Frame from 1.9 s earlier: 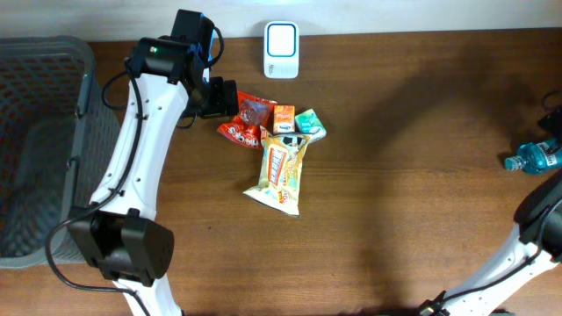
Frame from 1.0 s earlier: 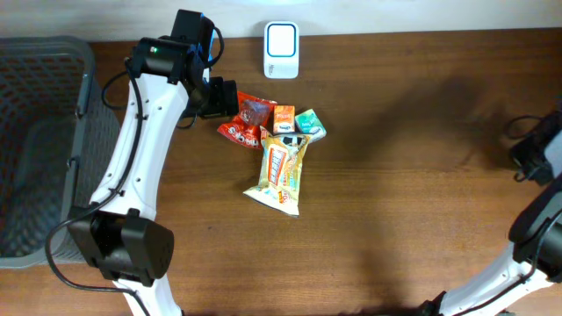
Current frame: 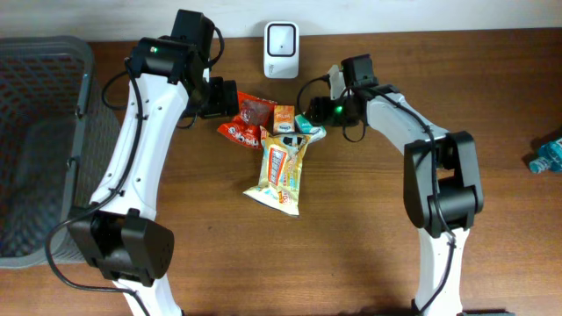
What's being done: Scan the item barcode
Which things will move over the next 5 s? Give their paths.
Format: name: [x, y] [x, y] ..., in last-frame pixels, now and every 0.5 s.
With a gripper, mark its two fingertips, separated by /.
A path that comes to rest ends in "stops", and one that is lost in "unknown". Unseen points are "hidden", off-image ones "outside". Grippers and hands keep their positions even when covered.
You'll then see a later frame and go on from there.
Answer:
teal tissue pack: [310, 127] [328, 115] hidden hidden hidden hidden [328, 133] [326, 129] [315, 108] [294, 99] [290, 78]
robot's right gripper: [307, 118]/[328, 118] [323, 114]/[323, 114] [343, 126]/[357, 132] [321, 140]/[353, 123] [348, 142]/[349, 141] [322, 128]/[323, 128] [359, 130]/[371, 137] [330, 133]/[339, 136] [320, 106]/[320, 106] [297, 100]/[297, 100] [305, 73]/[305, 73]

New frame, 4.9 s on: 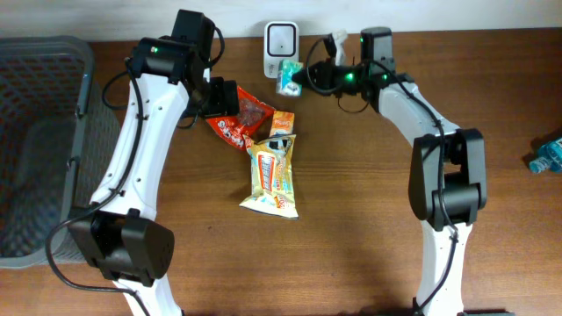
teal tissue pack: [290, 78] hidden hidden [328, 29] hidden [528, 114] stops
orange tissue pack: [282, 126] [282, 126] [282, 126] [282, 126] [282, 126] [282, 126] [282, 126] [282, 126] [282, 126] [282, 126] [297, 126]
robot's right gripper: [296, 80]/[296, 80] [294, 24]/[294, 24] [290, 38]/[291, 38] [480, 70]/[480, 70] [550, 119]/outside [520, 70]/[559, 101] [357, 106]/[397, 118] [350, 99]/[389, 111] [309, 90]/[345, 99] [281, 123]/[303, 128] [304, 111]/[304, 112]

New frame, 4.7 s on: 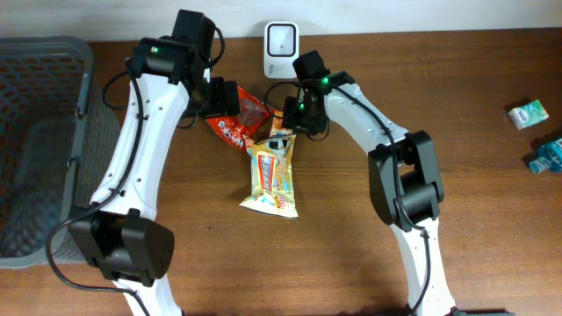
orange tissue pack: [282, 126] [310, 127] [337, 128] [339, 132] [340, 129] [335, 110] [355, 130] [376, 143] [347, 124] [317, 106] [296, 70]
robot's right gripper: [285, 127]/[296, 129] [330, 93]/[330, 94] [345, 124]/[358, 130] [329, 121]/[357, 116] [339, 139]/[344, 138] [340, 111]/[340, 111] [387, 150]/[388, 153] [381, 139]/[402, 151] [364, 131]/[364, 132] [308, 106]/[308, 106] [310, 68]/[310, 68]

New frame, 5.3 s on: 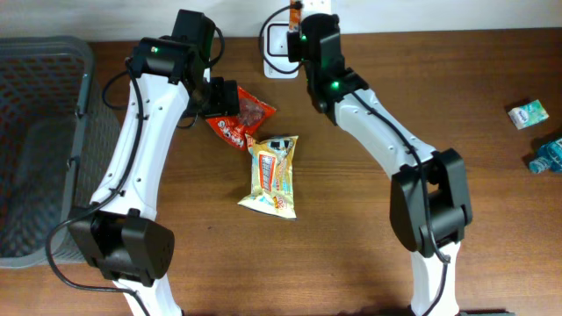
orange tissue pack: [295, 15] hidden [392, 34] [545, 77] [543, 100] [542, 122] stops
yellow snack bag: [270, 176] [270, 176] [270, 176] [270, 176] [270, 176] [270, 176] [270, 176] [270, 176] [254, 169] [271, 161] [303, 154]
red snack bag: [241, 118] [241, 118] [241, 118] [241, 118] [241, 118] [241, 118] [241, 118] [241, 118] [238, 112] [236, 107] [234, 104]
robot's left gripper: [185, 117]/[230, 110] [185, 117]/[230, 110] [185, 117]/[230, 110] [185, 117]/[230, 110] [185, 117]/[231, 110] [185, 117]/[231, 110] [185, 117]/[231, 110] [210, 145]/[254, 141] [234, 195]/[253, 198] [263, 145]/[263, 145] [271, 120]/[303, 144]
robot's right gripper: [309, 22]/[309, 22] [289, 42]/[289, 42] [402, 18]/[402, 18] [532, 98]/[532, 98] outside [546, 98]/outside [322, 130]/[361, 135] [367, 113]/[405, 127] [389, 109]/[426, 127] stops

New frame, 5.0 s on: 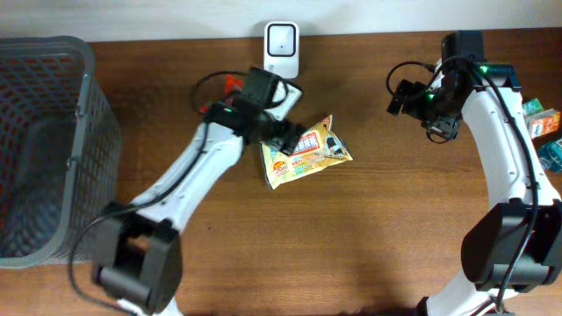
yellow snack bag: [305, 154] [305, 153] [307, 153] [314, 152] [308, 154] [300, 147] [254, 114] [207, 81] [233, 61] [252, 99] [272, 137]
robot's left gripper: [266, 119]/[300, 139] [254, 168]/[290, 162] [271, 170]/[292, 167] [271, 172]/[271, 172] [237, 151]/[277, 147] [282, 163]/[287, 162] [232, 120]/[232, 120] [178, 95]/[178, 95] [195, 91]/[195, 91] [183, 117]/[183, 117] [268, 136]/[268, 136]

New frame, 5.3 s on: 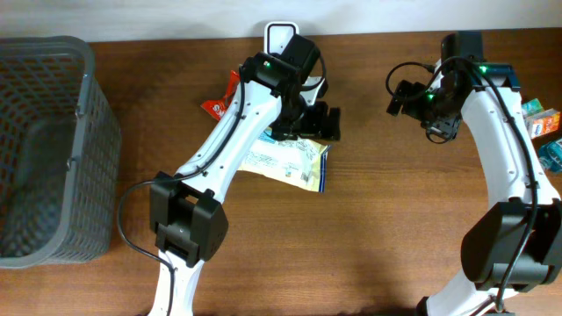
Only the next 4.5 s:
yellow snack bag: [284, 160] [284, 160] [308, 155] [325, 152] [322, 149] [319, 147] [318, 148] [318, 152] [322, 153] [327, 153]
robot's left gripper: [300, 137]/[339, 138] [253, 138]/[253, 138] [305, 154]/[305, 154] [316, 120]/[316, 120] [298, 137]/[298, 137] [274, 121]/[274, 121] [292, 118]/[292, 118] [271, 131]/[271, 131] [264, 134]/[301, 134] [296, 147]/[302, 147]
robot's right gripper: [389, 110]/[426, 127] [389, 110]/[426, 127] [389, 110]/[426, 127] [389, 110]/[426, 127] [389, 110]/[426, 127] [387, 106]/[423, 124] [342, 140]/[342, 140] [355, 161]/[355, 161] [367, 124]/[399, 140] [386, 121]/[417, 139]

